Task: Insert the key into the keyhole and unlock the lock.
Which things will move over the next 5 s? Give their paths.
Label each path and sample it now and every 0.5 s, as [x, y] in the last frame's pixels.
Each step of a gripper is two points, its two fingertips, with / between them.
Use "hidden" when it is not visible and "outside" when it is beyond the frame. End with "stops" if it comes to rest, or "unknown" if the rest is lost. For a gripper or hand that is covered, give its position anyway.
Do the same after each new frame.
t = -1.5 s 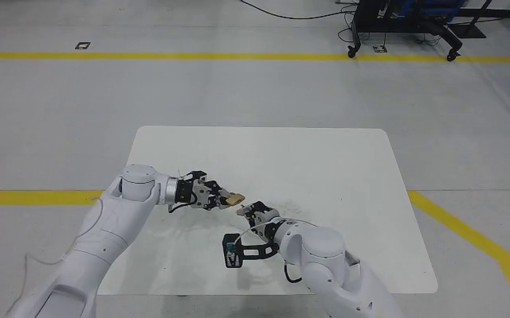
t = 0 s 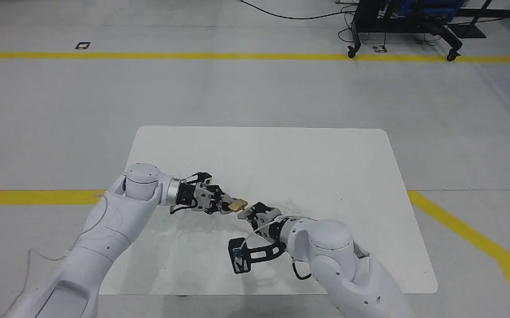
brass padlock: [233, 205] [234, 206] [234, 205] [233, 203] [231, 196] [230, 188] [231, 182] [230, 179] [229, 178] [222, 174] [224, 170]
small silver key: [243, 211] [242, 212] [242, 211] [241, 208] [240, 200] [239, 191] [240, 184] [238, 183] [236, 184] [228, 182] [229, 177]
robot's left gripper: [238, 203]/[238, 203] [239, 204]/[239, 204] [239, 205]/[240, 205] [239, 203]/[239, 202] [237, 193]/[237, 192] [238, 185]/[238, 185] [237, 182]/[237, 182] [236, 175]/[236, 175] [236, 174]/[235, 174] [231, 168]/[231, 168] [230, 163]/[230, 162]
robot's right gripper: [243, 212]/[243, 212] [242, 212]/[242, 211] [242, 209]/[242, 208] [241, 217]/[237, 194] [239, 230]/[238, 179] [232, 243]/[237, 189] [229, 215]/[229, 215] [246, 175]/[246, 175] [235, 180]/[235, 180] [240, 174]/[240, 171] [240, 201]/[242, 174]

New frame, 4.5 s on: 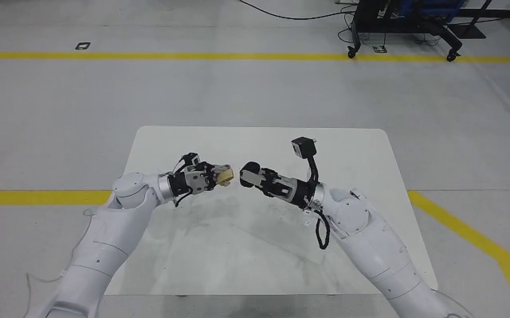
brass padlock: [222, 174] [224, 170] [224, 170] [225, 171] [226, 171] [226, 170] [225, 168] [231, 172] [238, 176] [247, 188] [255, 205]
small silver key: [228, 182] [229, 177] [230, 178] [231, 178] [232, 178] [233, 177] [235, 174] [241, 179] [249, 185] [255, 198] [261, 216]
robot's left gripper: [231, 168]/[231, 168] [230, 163]/[230, 162] [230, 162]/[230, 162] [230, 164]/[230, 164] [230, 164]/[230, 164] [230, 164]/[230, 164] [228, 162]/[228, 162] [226, 161]/[226, 161] [226, 162]/[226, 162] [260, 195]/[261, 194] [258, 211]/[269, 208]
robot's right gripper: [240, 174]/[240, 171] [240, 201]/[242, 174] [227, 206]/[240, 181] [229, 192]/[239, 170] [228, 186]/[234, 172] [230, 178]/[230, 178] [233, 174]/[233, 173] [234, 175]/[235, 174] [253, 173]/[270, 157] [273, 169]/[290, 150] [273, 169]/[290, 150]

